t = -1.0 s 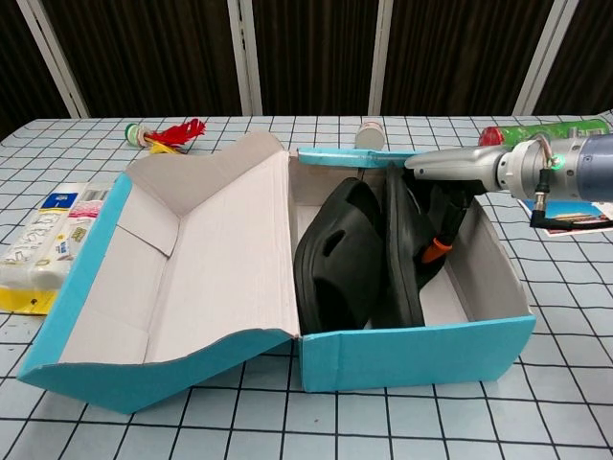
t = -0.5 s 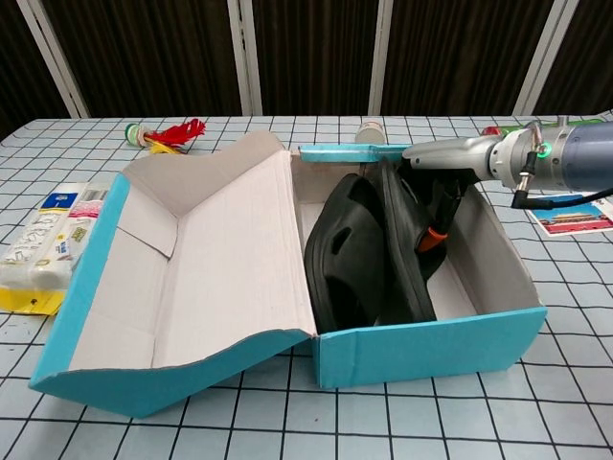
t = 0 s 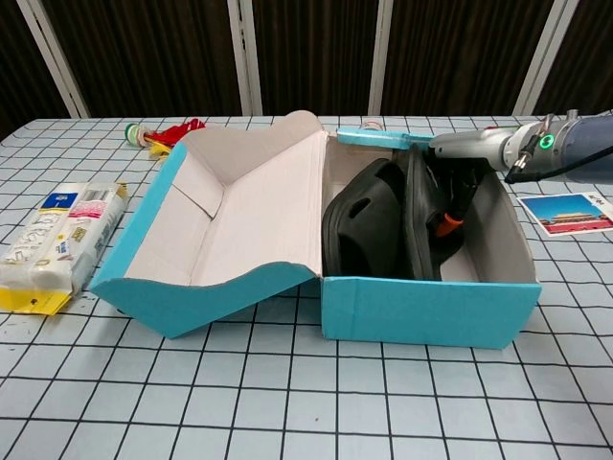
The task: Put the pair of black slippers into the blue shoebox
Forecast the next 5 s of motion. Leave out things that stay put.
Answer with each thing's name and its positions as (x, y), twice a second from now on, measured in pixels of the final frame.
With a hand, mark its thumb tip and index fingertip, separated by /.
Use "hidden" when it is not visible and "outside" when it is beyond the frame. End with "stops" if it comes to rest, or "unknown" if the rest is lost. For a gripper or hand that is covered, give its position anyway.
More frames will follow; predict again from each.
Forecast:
blue shoebox: (323, 233) (329, 222) (329, 222) (324, 232) (324, 228) (343, 222) (329, 263) (320, 275) (325, 270) stops
black slipper: (365, 228) (370, 218) (369, 217) (365, 226) (365, 224) (380, 217) (369, 255) (368, 267) (375, 261) stops
black slipper: (428, 218) (434, 211) (437, 213) (434, 222) (436, 218) (453, 211) (448, 252) (442, 261) (443, 254) stops
five-fingered robot hand: (438, 235)/(426, 182) (451, 225)/(437, 172) (460, 225)/(438, 170) (459, 232)/(432, 179) (467, 222)/(433, 165) (486, 212)/(445, 156) (489, 245)/(433, 187) (485, 247)/(417, 188) (501, 227)/(428, 169) (533, 189)/(462, 129) (563, 134)/(505, 60)

